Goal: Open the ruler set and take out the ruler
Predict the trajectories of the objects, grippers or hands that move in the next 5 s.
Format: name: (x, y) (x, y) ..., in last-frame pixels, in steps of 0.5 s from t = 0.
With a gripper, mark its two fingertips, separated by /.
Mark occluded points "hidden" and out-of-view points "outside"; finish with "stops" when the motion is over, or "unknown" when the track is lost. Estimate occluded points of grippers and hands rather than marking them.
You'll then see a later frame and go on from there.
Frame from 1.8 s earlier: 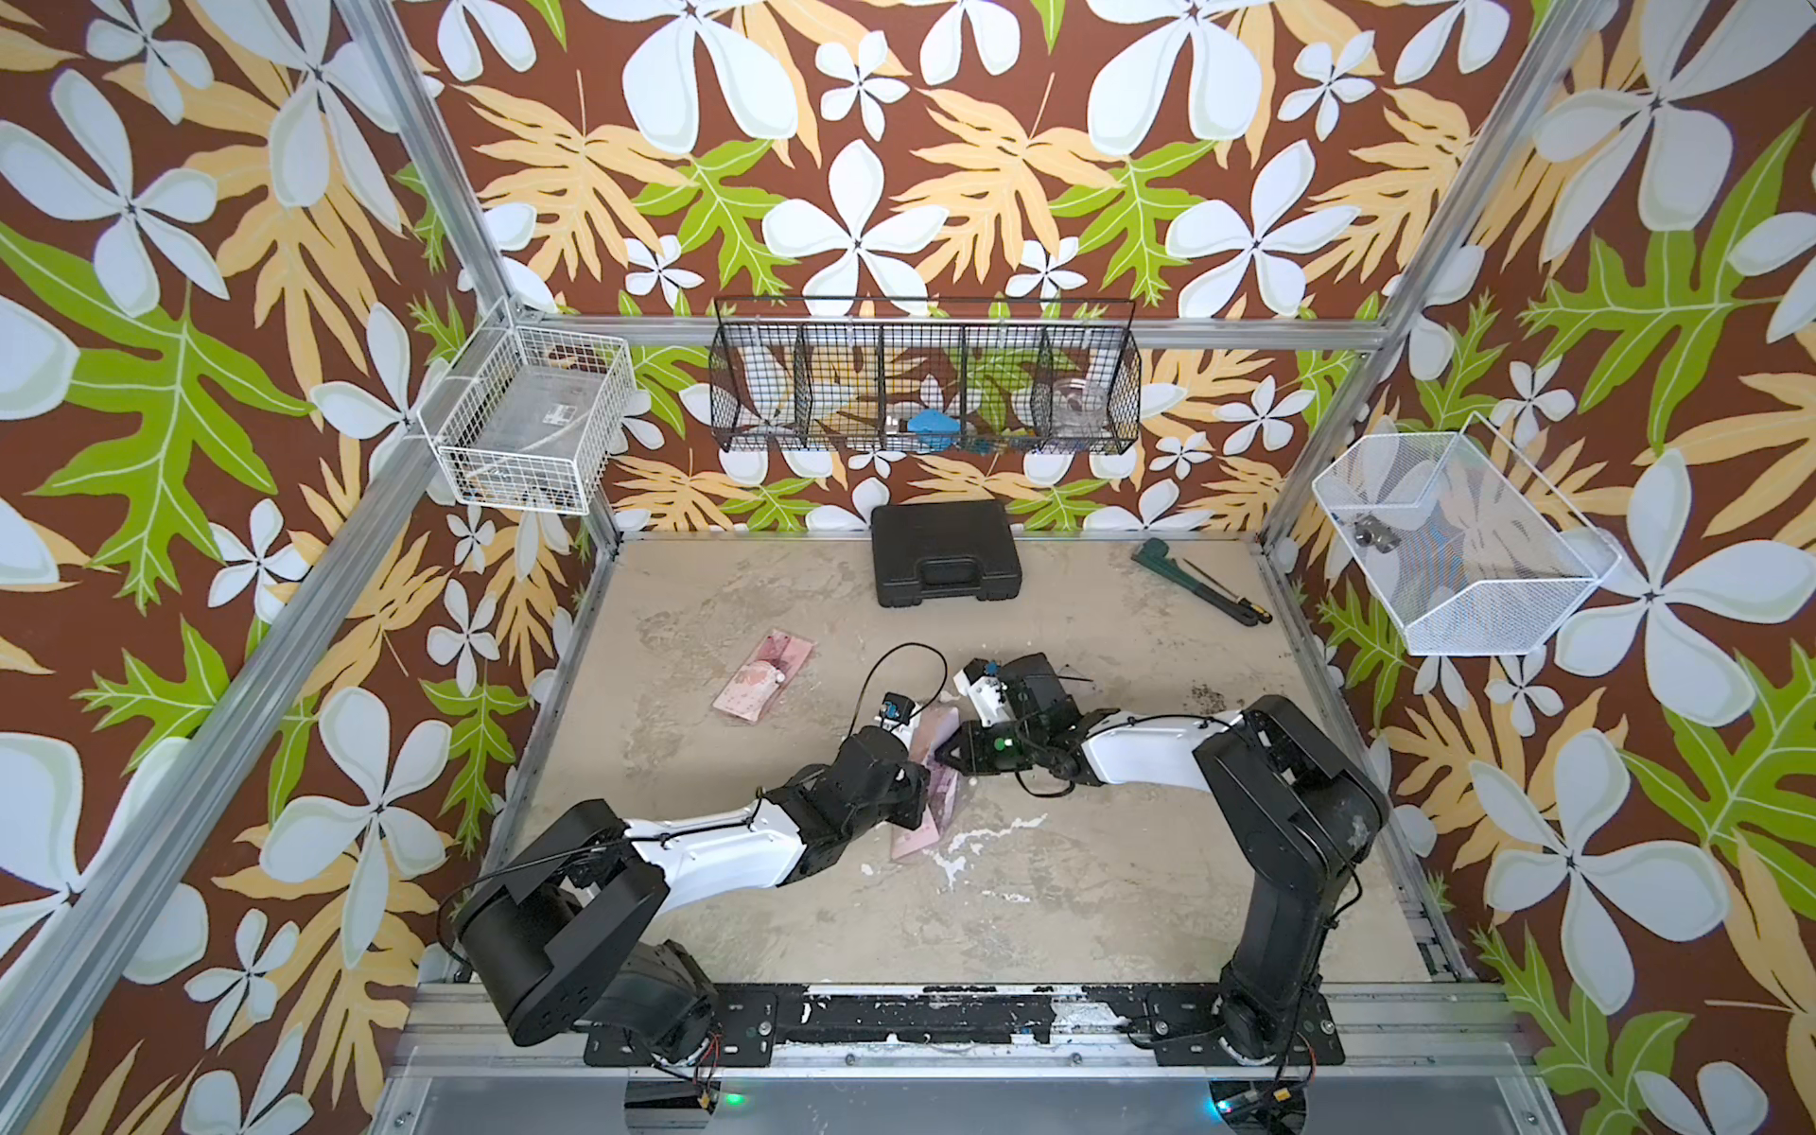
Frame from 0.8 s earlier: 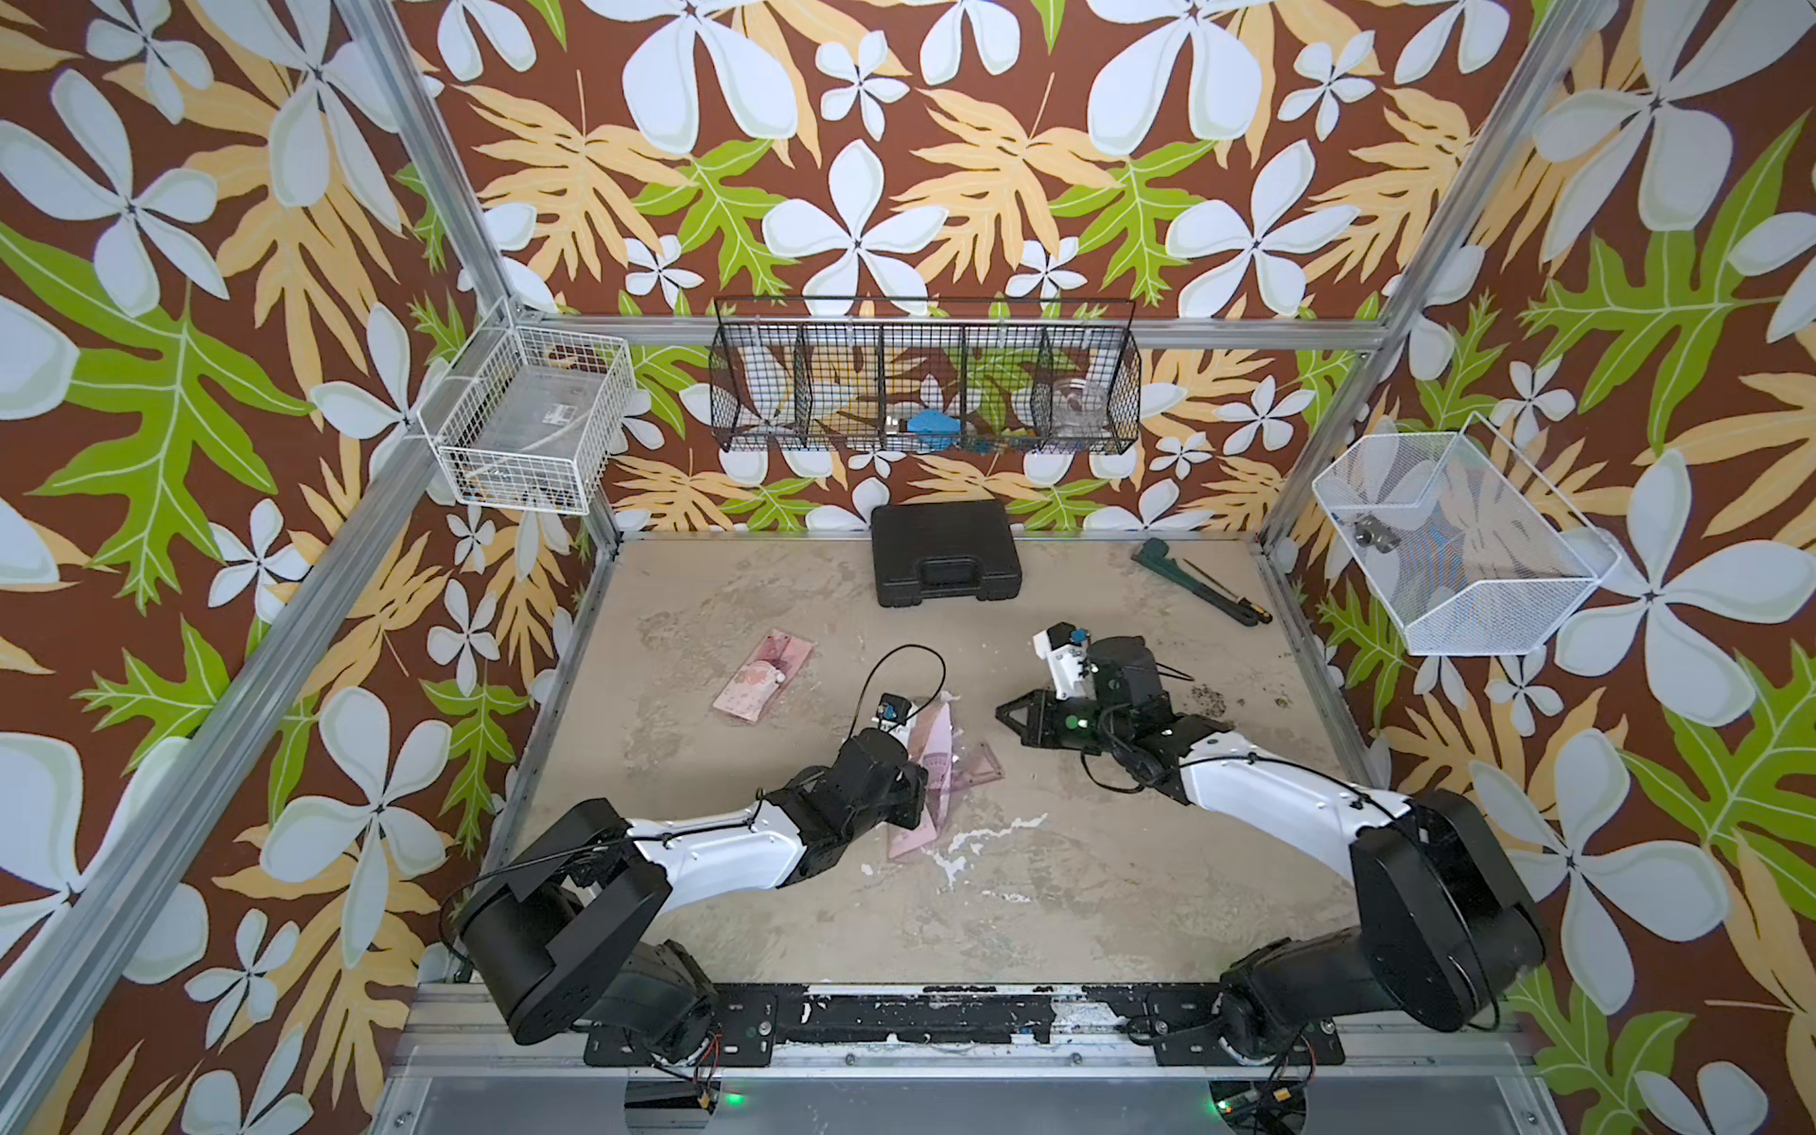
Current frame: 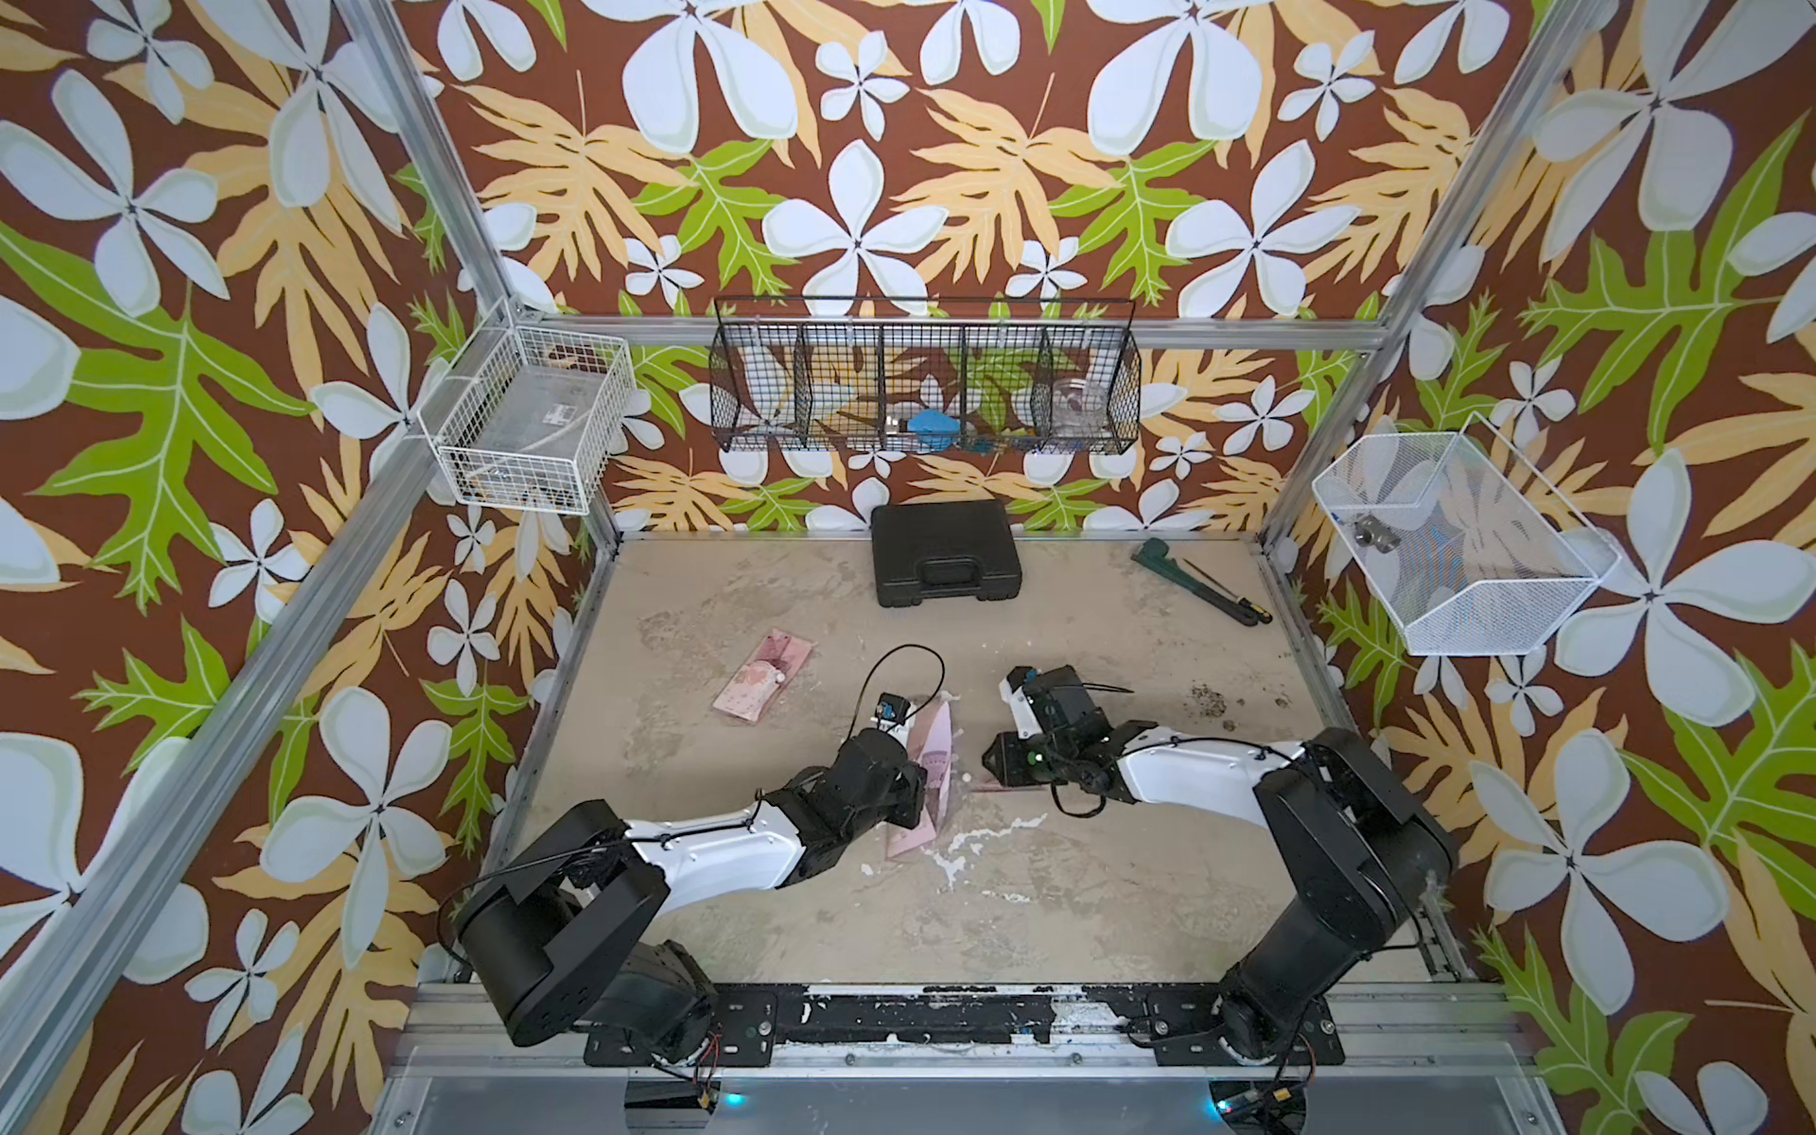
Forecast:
pink triangle ruler: (1010, 775) (1013, 786) (1010, 786) (1016, 786) (1075, 763) (1098, 745) stops
robot's right gripper: (986, 760)/(1000, 760) (1018, 759)/(1037, 759) (1006, 776)/(1031, 775) (1010, 779)/(1035, 780) (1070, 741)/(1095, 748) (1095, 712)/(1120, 721) (984, 734)/(995, 732) (931, 776)/(941, 774) (934, 783)/(949, 781) (925, 782)/(937, 780) (919, 765)/(921, 765)

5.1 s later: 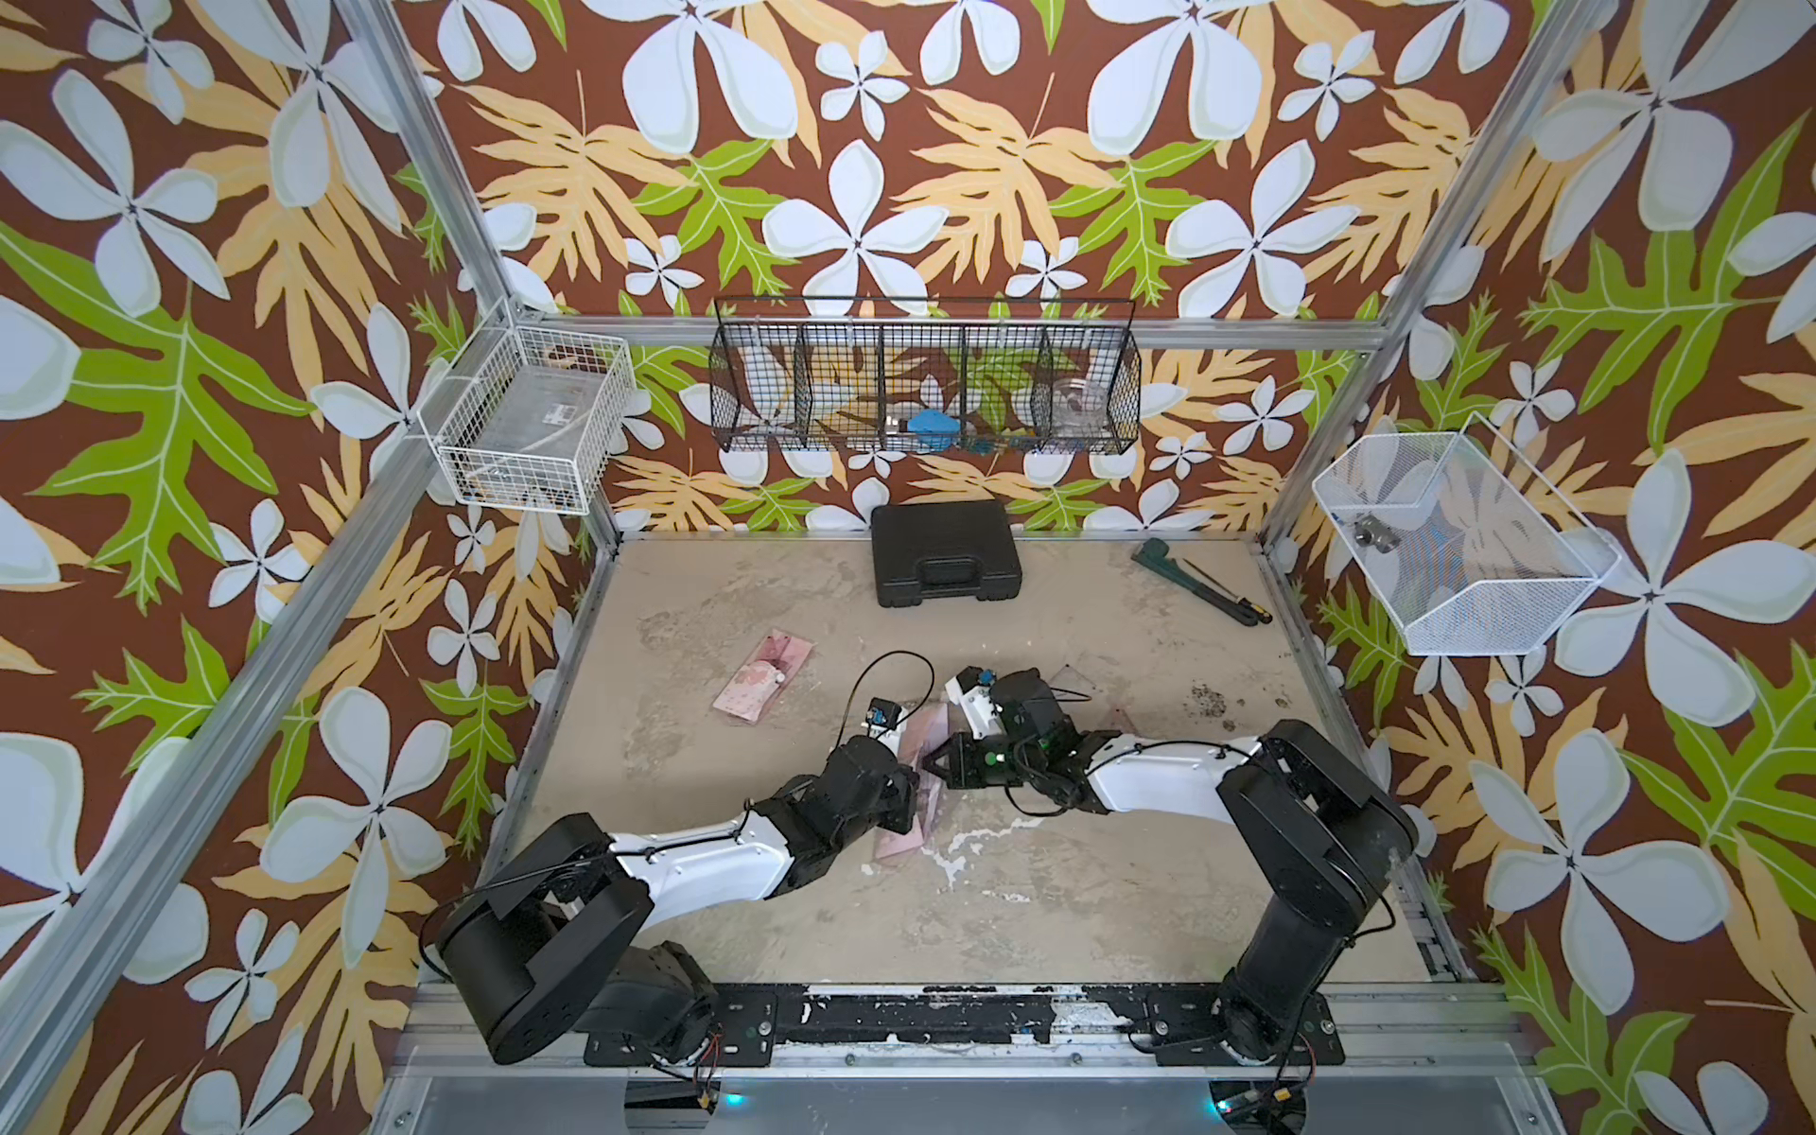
translucent pink protractor: hidden hidden hidden hidden hidden hidden (925, 766) (938, 756) (1004, 725) (1105, 679) (1129, 673)
robot's right gripper: (924, 764)/(925, 764) (953, 754)/(954, 754) (921, 777)/(932, 775) (915, 778)/(918, 778) (929, 764)/(930, 764) (922, 774)/(932, 775) (911, 773)/(915, 774) (936, 758)/(936, 759) (1026, 708)/(1027, 708) (1140, 661)/(1140, 661) (1142, 647)/(1155, 669)

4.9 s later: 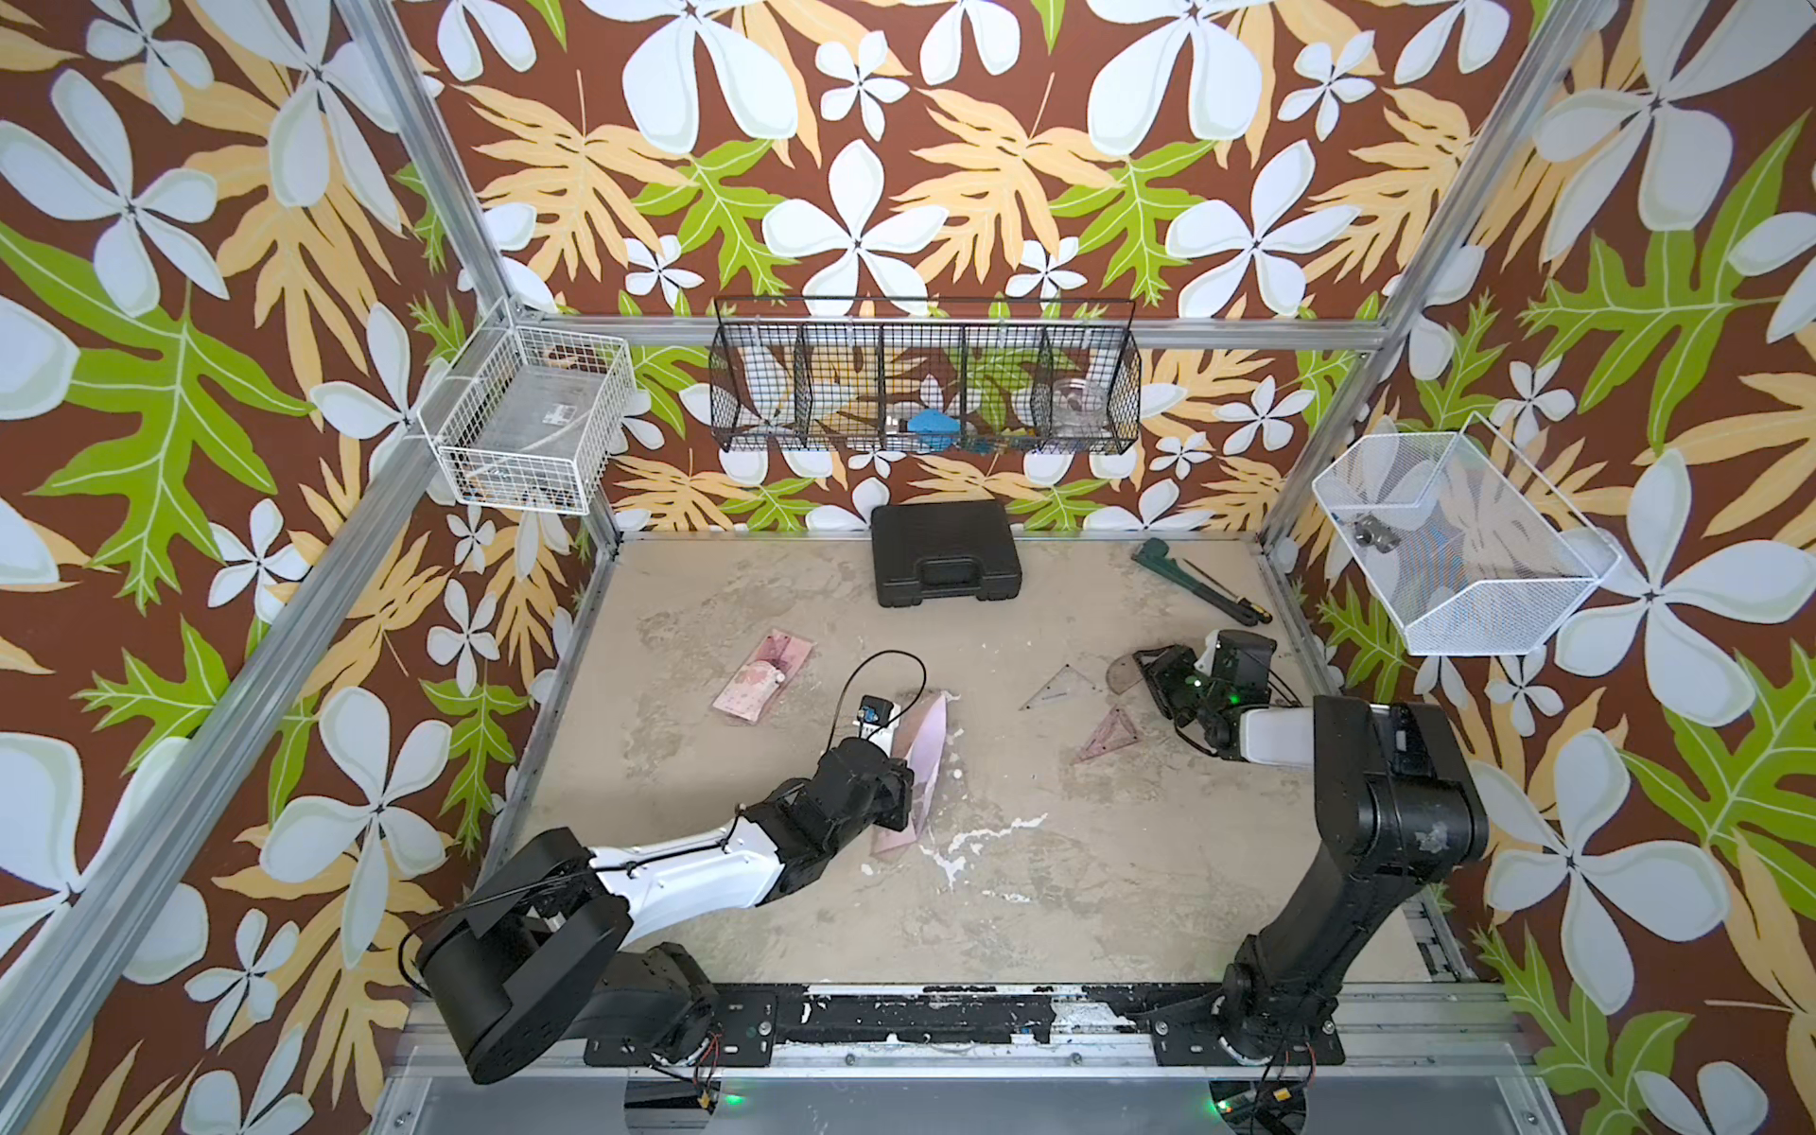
long pink ruler pouch: (911, 772) (915, 772) (917, 772) (916, 769) (911, 762) (908, 760) (905, 769) (908, 761) (940, 742) (959, 724) (962, 714)
teal straight ruler: hidden hidden hidden (927, 771) (924, 768) (922, 766) (917, 760) (957, 705) (1105, 687) (1127, 754) (1124, 776)
robot's left gripper: (903, 766)/(906, 766) (906, 767)/(909, 768) (908, 767)/(910, 768) (908, 761)/(910, 762) (908, 765)/(911, 766) (902, 764)/(904, 765) (889, 761)/(892, 761) (897, 757)/(900, 758) (936, 732)/(939, 733) (966, 717)/(968, 718) (972, 705)/(987, 707)
robot's right gripper: (1136, 654)/(1147, 674) (1086, 653)/(1098, 663) (928, 748)/(933, 747) (915, 764)/(923, 764) (903, 768)/(909, 767) (904, 757)/(905, 757) (926, 756)/(926, 756) (959, 710)/(959, 710) (1129, 660)/(1130, 661) (1137, 759)/(1138, 760) (1135, 784)/(1135, 785)

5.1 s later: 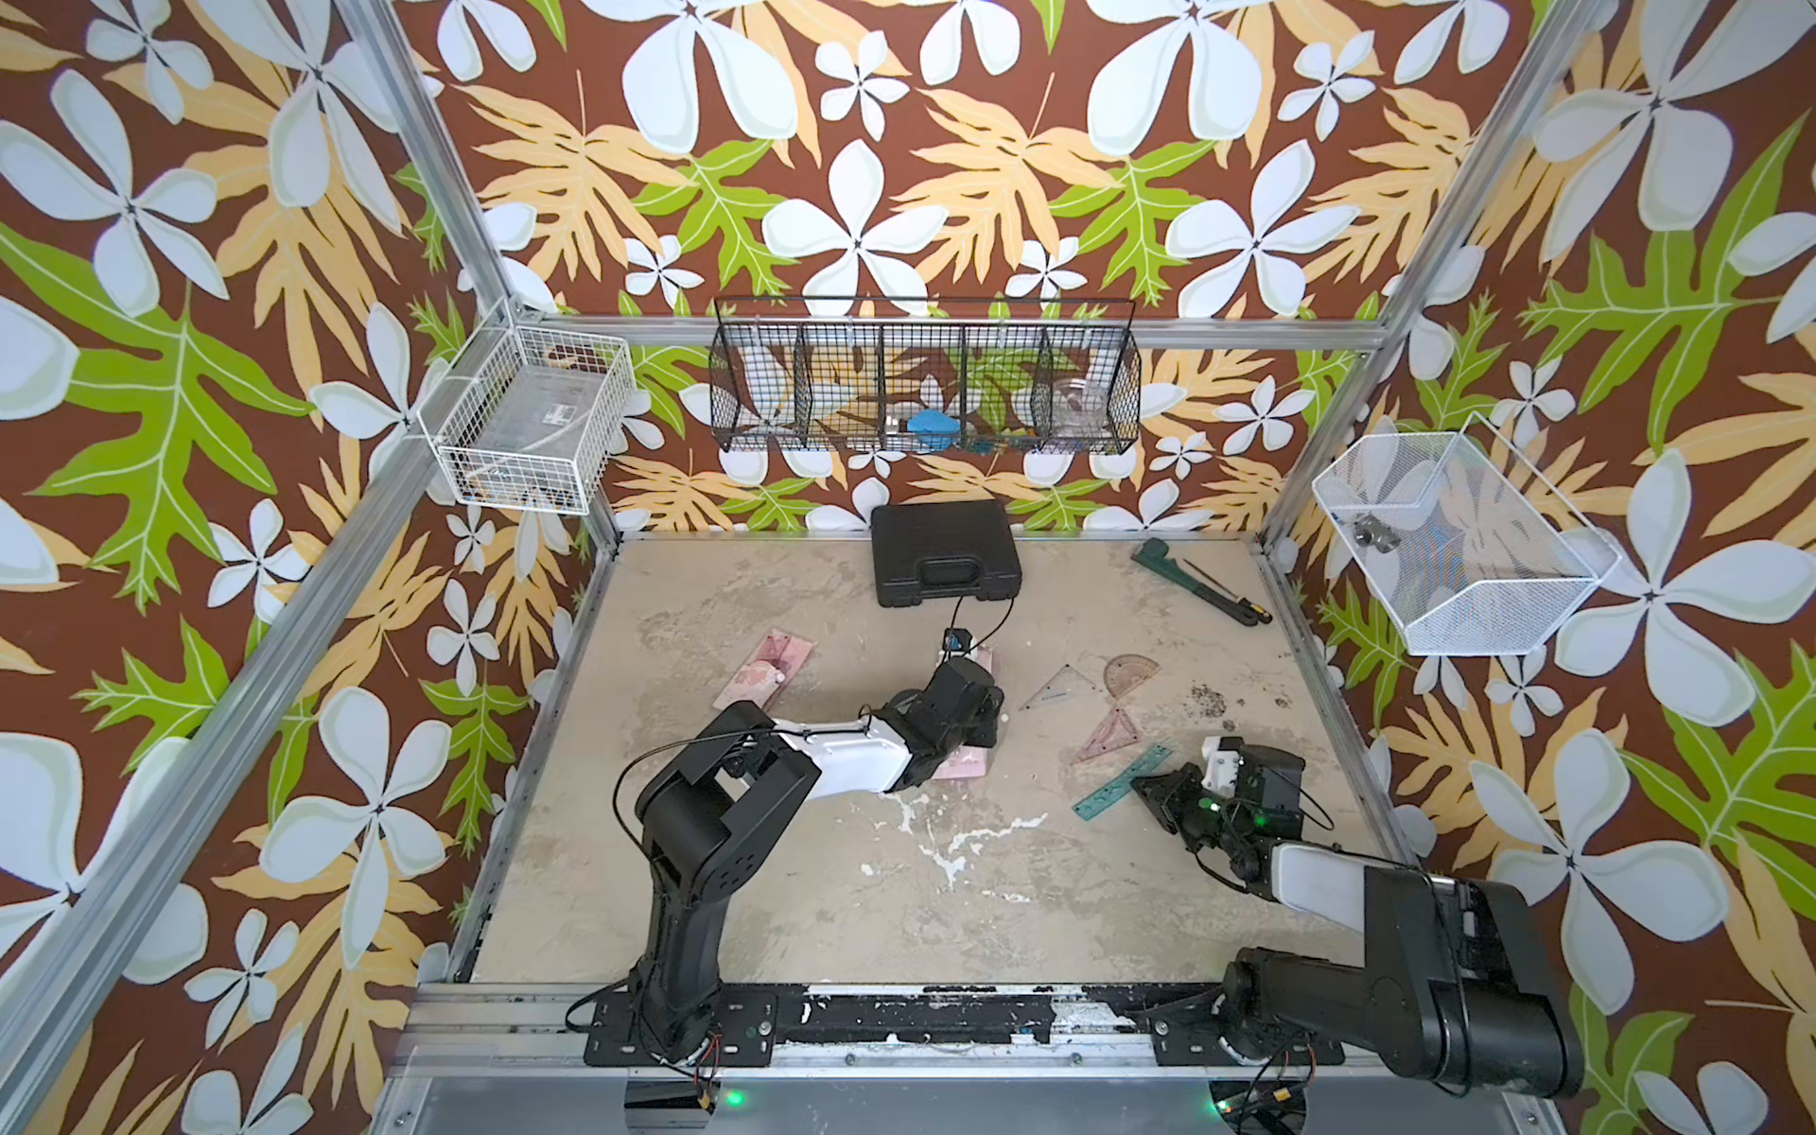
pink ruler set with flap: (763, 675) (763, 675) (763, 675) (786, 689) (823, 712) (848, 724) (846, 724) (848, 709) (851, 695) (880, 687) (880, 690)
robot's left gripper: (969, 701)/(993, 703) (893, 654)/(941, 652) (729, 660)/(778, 636) (731, 655)/(785, 639) (798, 712)/(838, 700) (803, 757)/(843, 740) (816, 743)/(849, 730) (797, 746)/(831, 732) (796, 717)/(825, 707) (844, 693)/(853, 700) (868, 696)/(869, 697)
robot's right gripper: (1134, 784)/(1134, 784) (1143, 754)/(1157, 778) (1002, 671)/(1020, 674) (981, 680)/(997, 681) (969, 700)/(983, 703) (886, 724)/(903, 722) (865, 731)/(886, 725) (868, 739)/(869, 739) (882, 707)/(883, 707) (916, 706)/(917, 706) (915, 709)/(915, 709)

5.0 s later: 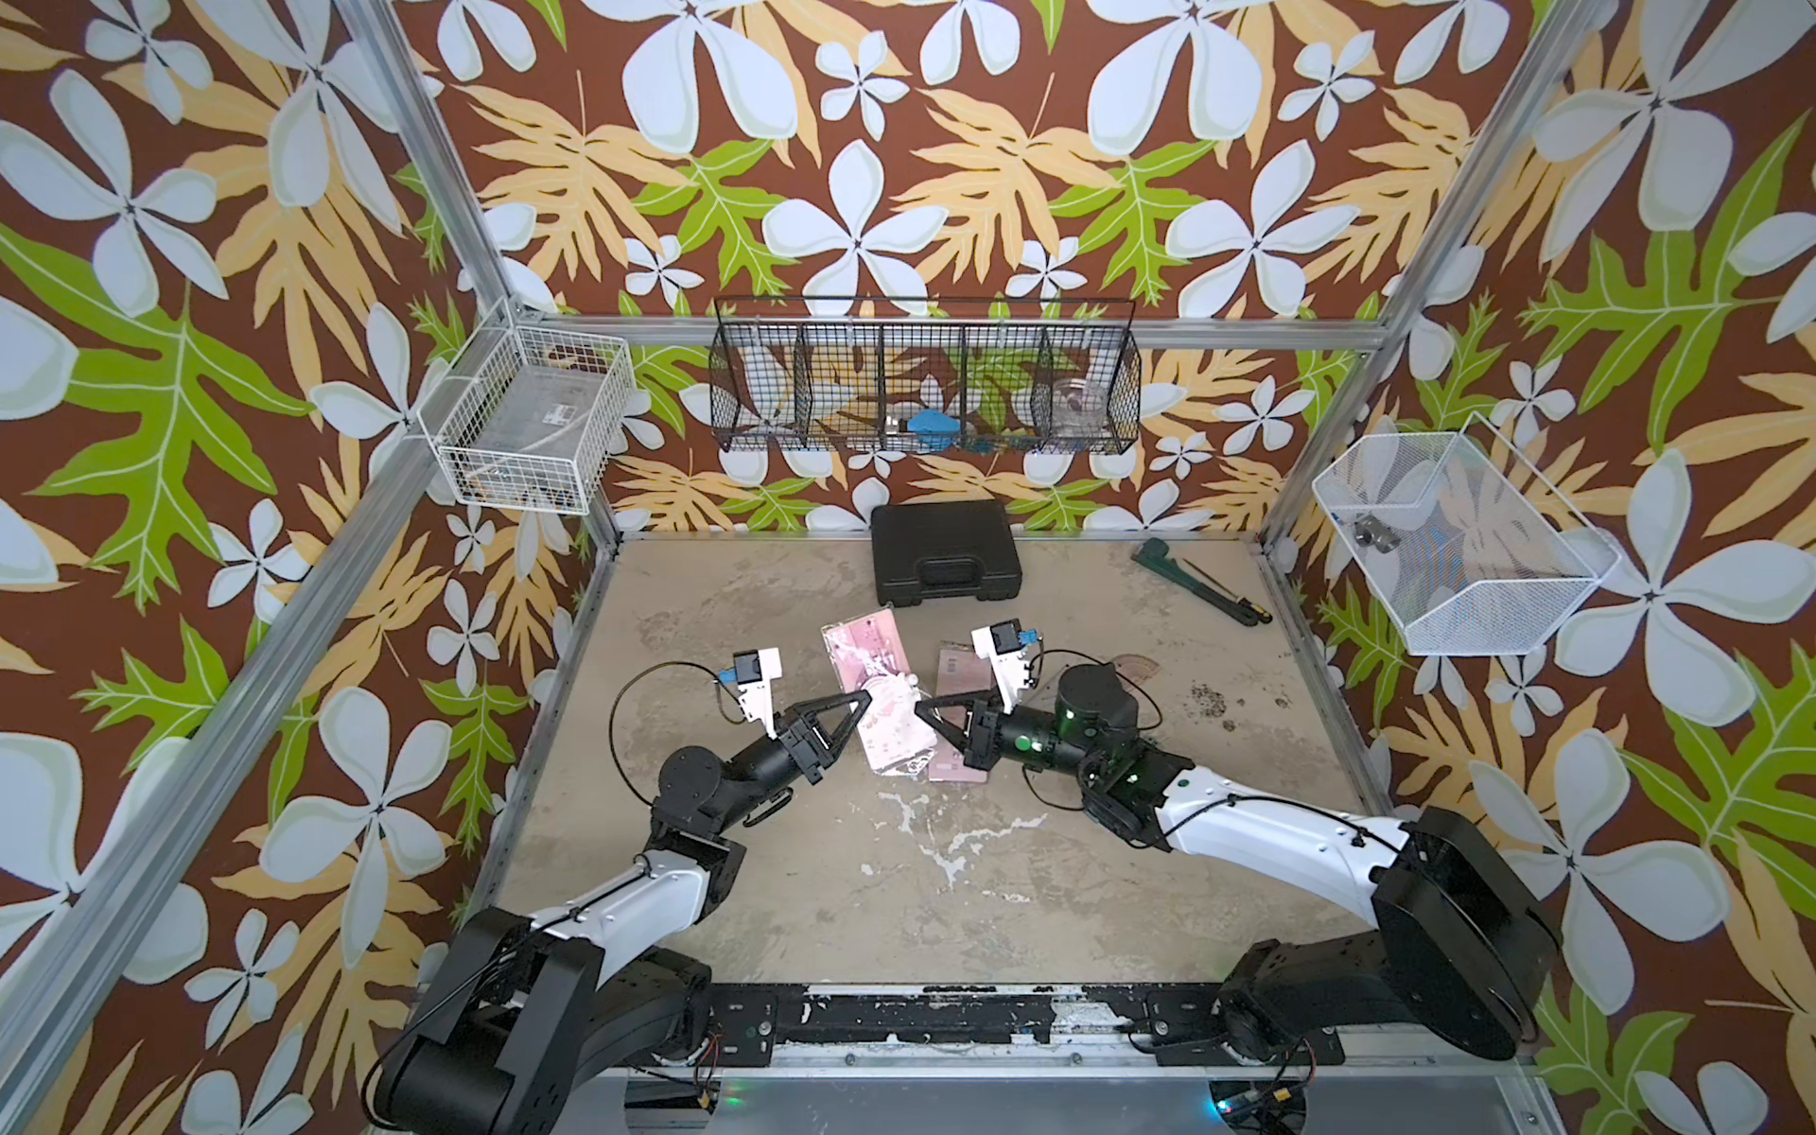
pink ruler set with flap: (880, 690) (877, 697) (874, 705) (871, 712) (882, 714) (892, 716) (897, 720) (902, 724) (907, 730) (913, 739) (919, 748)
robot's left gripper: (868, 696)/(869, 697) (874, 702)/(876, 703) (865, 716)/(869, 716) (863, 718)/(866, 719) (868, 725)/(871, 725) (881, 723)/(884, 724) (888, 726)/(890, 727) (889, 728)/(892, 730) (889, 732)/(891, 734) (899, 750)/(900, 753) (905, 752)/(905, 756)
robot's right gripper: (915, 709)/(915, 709) (935, 702)/(962, 684) (894, 745)/(928, 716) (902, 704)/(908, 700) (930, 697)/(931, 697) (934, 750)/(959, 717) (919, 719)/(939, 700) (937, 709)/(945, 702) (948, 715)/(959, 703) (1001, 738)/(1007, 714) (984, 756)/(969, 736)

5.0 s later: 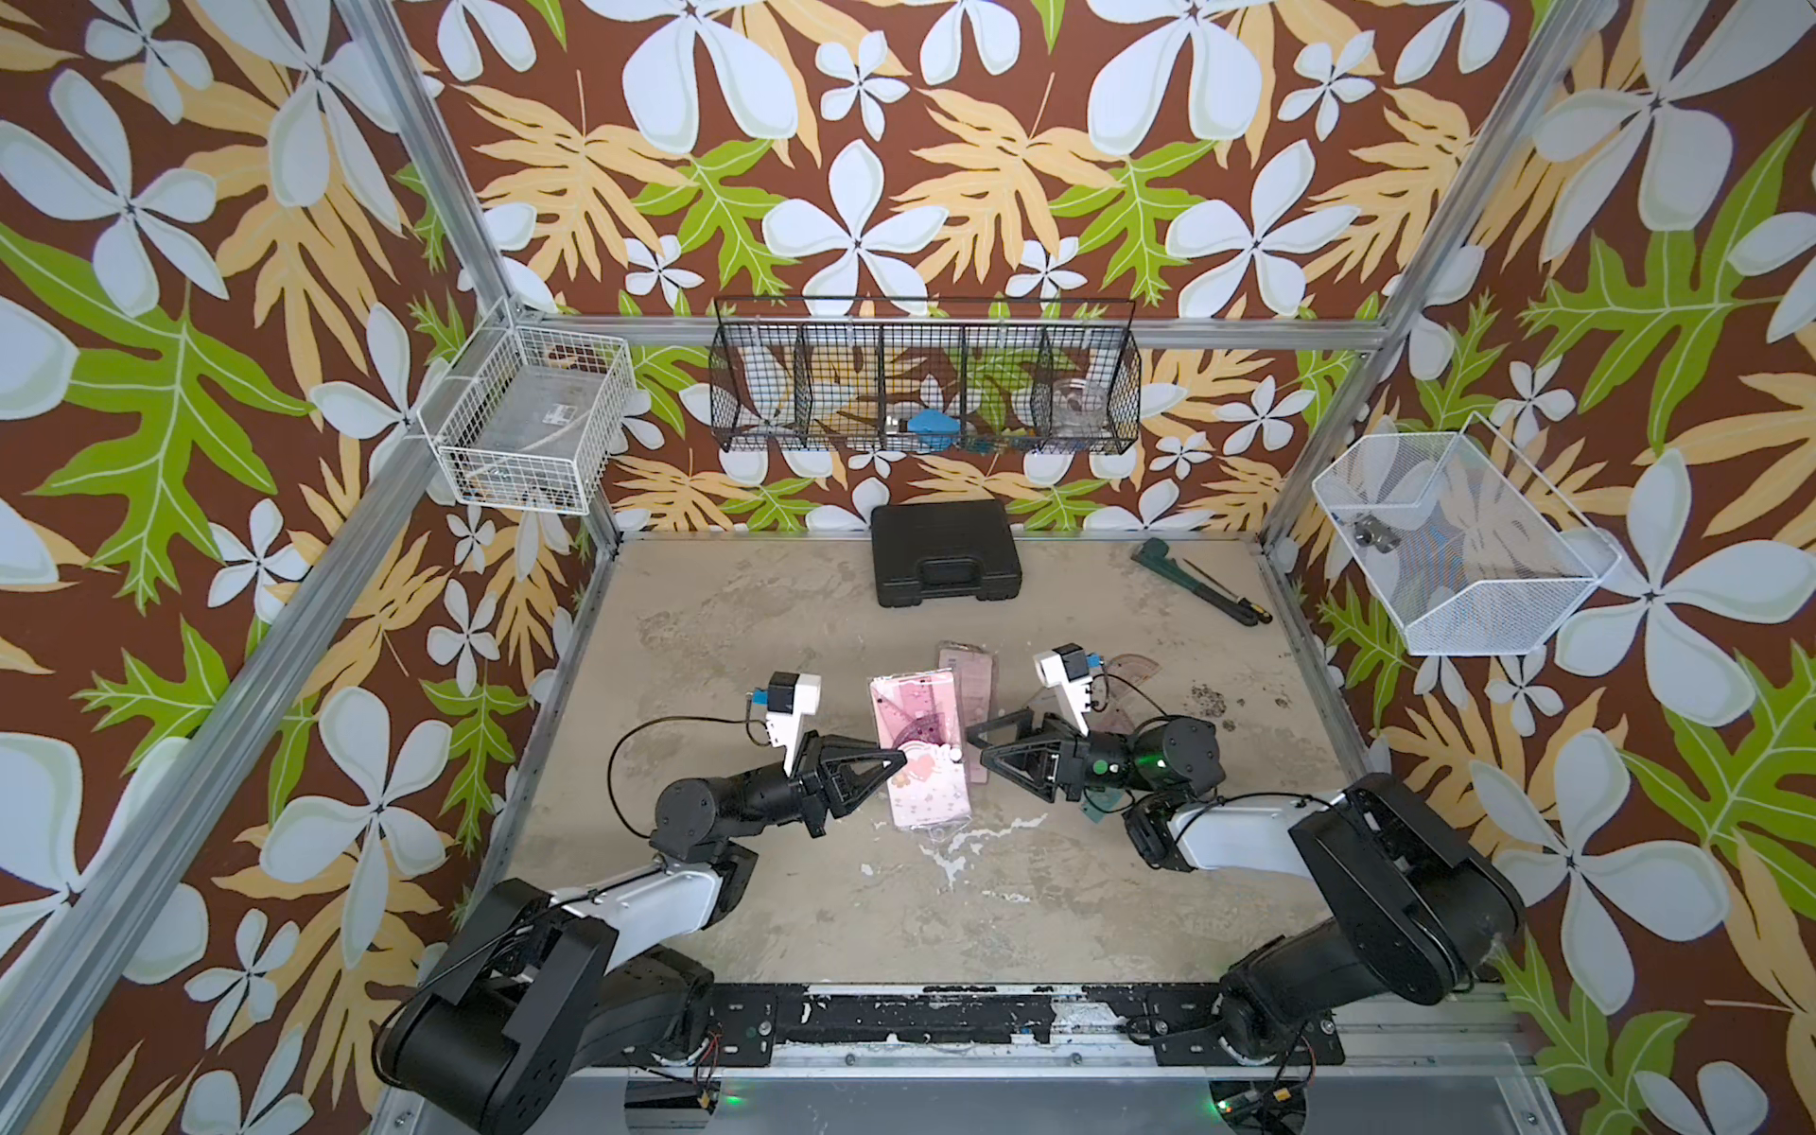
pink ruler set with flap: (919, 749) (917, 746) (920, 742) (926, 718) (942, 713) (936, 724) (934, 727) (908, 730) (908, 735) stops
robot's left gripper: (904, 753)/(904, 757) (903, 751)/(903, 755) (902, 746)/(902, 753) (871, 696)/(906, 712) (896, 726)/(940, 743) (909, 729)/(917, 731) (912, 726)/(935, 731) (890, 722)/(894, 722) (872, 751)/(876, 752) (876, 766)/(880, 767) (869, 773)/(873, 773)
robot's right gripper: (982, 756)/(967, 736) (958, 768)/(949, 759) (962, 756)/(962, 755) (947, 737)/(947, 736) (957, 726)/(958, 726) (954, 734)/(955, 734) (949, 738)/(950, 738) (905, 737)/(907, 736) (874, 768)/(900, 756) (906, 743)/(913, 742) (917, 762)/(918, 762)

